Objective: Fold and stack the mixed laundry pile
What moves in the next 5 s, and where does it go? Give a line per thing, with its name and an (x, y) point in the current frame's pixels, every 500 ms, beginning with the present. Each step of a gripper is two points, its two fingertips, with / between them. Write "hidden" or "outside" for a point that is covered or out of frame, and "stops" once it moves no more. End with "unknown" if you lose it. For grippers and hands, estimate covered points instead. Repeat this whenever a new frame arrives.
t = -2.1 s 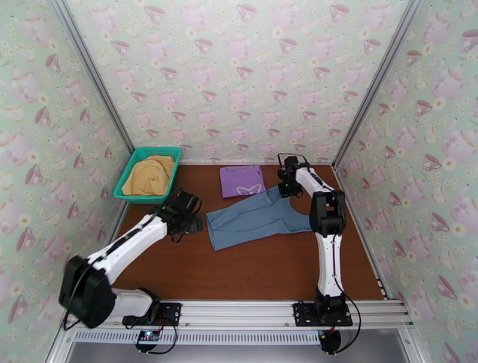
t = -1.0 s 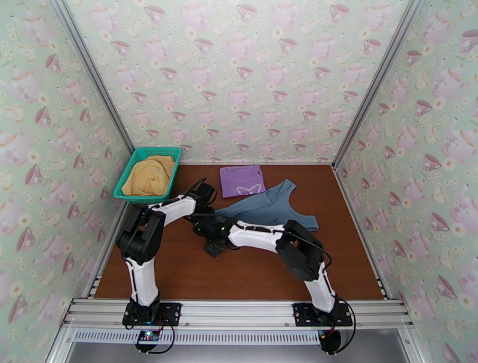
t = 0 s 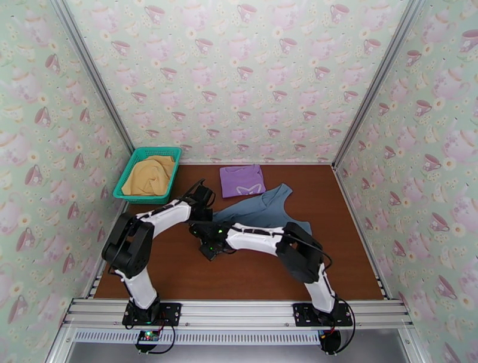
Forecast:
blue tank top: (252, 222) (264, 220) (264, 219) (264, 219) (264, 219) (266, 224) (268, 228) (269, 228) (265, 227) (256, 226) (250, 226)
left gripper: (203, 220)/(203, 218) (235, 199)/(235, 197) (247, 205)/(247, 203) (257, 200)/(257, 196) (241, 207)/(241, 203) (241, 209)/(241, 207) (243, 215)/(243, 213) (239, 231)/(240, 228) (236, 227)/(236, 225) (232, 214)/(232, 213) (235, 217)/(233, 213)
right gripper: (208, 251)/(208, 249) (245, 241)/(245, 240) (256, 241)/(256, 240) (267, 235)/(267, 231) (259, 237)/(258, 232) (244, 241)/(244, 238) (247, 232)/(247, 229) (261, 214)/(261, 211) (266, 212)/(266, 210) (260, 216)/(260, 215) (268, 217)/(271, 207)

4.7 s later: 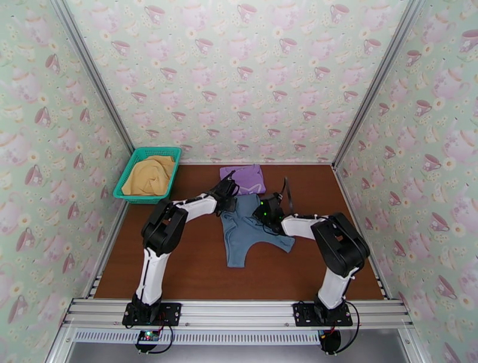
blue tank top: (251, 226) (249, 226) (249, 226) (249, 226) (249, 224) (246, 220) (244, 215) (243, 211) stops
left gripper: (230, 210)/(230, 208) (238, 222)/(235, 217) (238, 252)/(236, 245) (236, 268)/(235, 262) (240, 262)/(240, 260) (236, 255)/(236, 254) (230, 235)/(230, 234) (225, 206)/(225, 205) (222, 199)/(222, 197) (220, 198)/(219, 193) (220, 205)/(219, 197)
right gripper: (256, 217)/(256, 215) (276, 217)/(281, 201) (287, 235)/(288, 222) (288, 248)/(286, 242) (288, 246)/(288, 244) (285, 233)/(285, 231) (277, 217)/(277, 215) (267, 201)/(267, 199) (261, 197)/(261, 195) (259, 198)/(258, 193) (257, 202)/(257, 194)

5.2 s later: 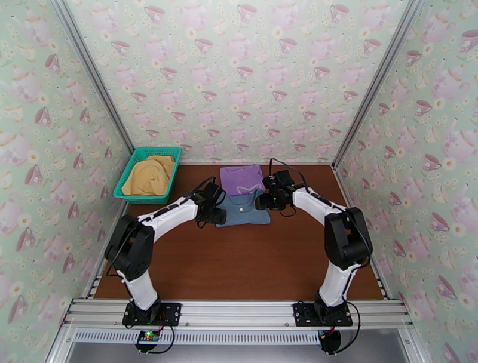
blue tank top: (241, 210) (242, 209) (241, 209) (242, 194) (243, 172) (243, 175) stops
yellow cloth: (149, 177) (149, 177) (149, 177) (149, 177) (149, 177) (149, 177) (149, 177) (149, 177) (150, 177) (151, 177) (147, 162)
left gripper: (224, 221)/(223, 213) (230, 214)/(229, 209) (229, 208)/(229, 207) (226, 196)/(226, 195) (226, 177)/(226, 175) (230, 177)/(229, 174) (227, 180)/(226, 174) (193, 179)/(192, 171) (166, 177)/(165, 170) (164, 174)/(164, 172) (150, 148)/(150, 146)
right gripper: (258, 207)/(258, 199) (257, 206)/(257, 201) (254, 206)/(254, 205) (258, 191)/(258, 189) (260, 170)/(260, 168) (258, 174)/(258, 172) (256, 182)/(256, 176) (258, 203)/(257, 196) (257, 220)/(257, 214) (253, 222)/(252, 216) (253, 217)/(252, 210)

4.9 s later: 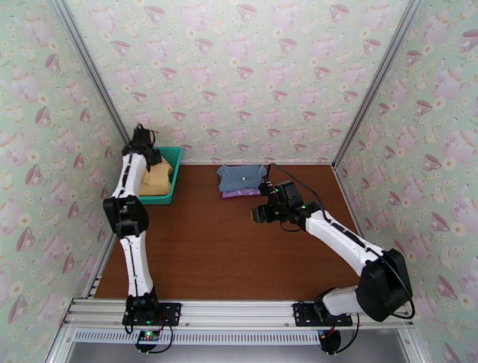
yellow cloth: (152, 176) (158, 162) (195, 210) (211, 219) (225, 220) (239, 221) (246, 220) (245, 218) stops
left gripper: (155, 160)/(155, 158) (160, 146)/(160, 144) (199, 186)/(199, 184) (213, 201)/(213, 198) (217, 211)/(216, 205) (220, 221)/(219, 212) (231, 233)/(225, 224) (246, 245)/(231, 237) (246, 250)/(227, 240) (239, 246)/(227, 240) (227, 239)/(224, 236)
right gripper: (252, 218)/(251, 211) (253, 219)/(253, 213) (250, 230)/(245, 219) (250, 230)/(237, 214) (246, 211)/(238, 200) (243, 193)/(240, 187) (240, 183)/(240, 181) (242, 185)/(242, 183) (244, 185)/(244, 182) stops

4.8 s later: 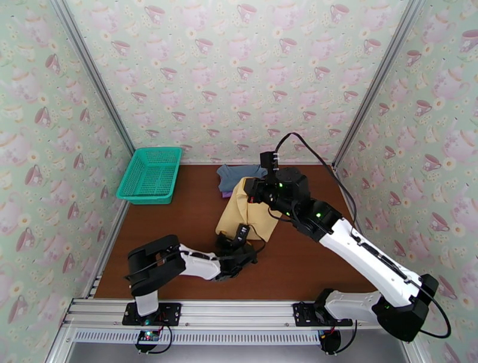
yellow cloth: (246, 216) (248, 212) (244, 212) (231, 216) (237, 229) (233, 226) (233, 241) (234, 256) (230, 248) (235, 234) (236, 236)
left gripper: (232, 242)/(228, 239) (220, 233)/(217, 231) (202, 217)/(200, 216) (171, 188)/(170, 186) (167, 198)/(166, 196) (187, 186)/(185, 184) (174, 194)/(173, 192) (165, 205)/(164, 203) (199, 202)/(199, 200) (202, 191)/(202, 190) (202, 211)/(202, 210)
right gripper: (245, 184)/(245, 181) (251, 185)/(251, 182) (259, 188)/(259, 185) (271, 196)/(271, 194) (285, 212)/(285, 210) (273, 207)/(273, 205) (279, 217)/(279, 215) (284, 227)/(284, 225) (262, 215)/(262, 213) (266, 203)/(266, 202) (265, 204)/(265, 203)

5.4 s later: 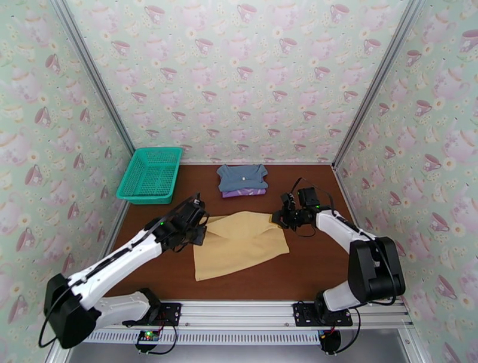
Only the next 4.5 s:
yellow cloth: (238, 244) (241, 248) (242, 252) (243, 255) (243, 255) (242, 254) (247, 247) (255, 237) (253, 233) (251, 229)
left gripper: (202, 232)/(202, 229) (202, 254)/(202, 252) (203, 275)/(203, 273) (210, 278)/(211, 274) (216, 265)/(218, 257) (216, 258)/(218, 253) (219, 252)/(220, 249) (226, 244)/(227, 242) (228, 241)/(229, 239) (231, 238)/(232, 235)
right gripper: (270, 220)/(270, 218) (278, 229)/(278, 227) (283, 239)/(283, 237) (287, 244)/(286, 240) (286, 243)/(285, 237) (281, 246)/(280, 241) (282, 238)/(281, 236) (284, 223)/(284, 221) (272, 216)/(272, 214) (261, 208)/(261, 207)

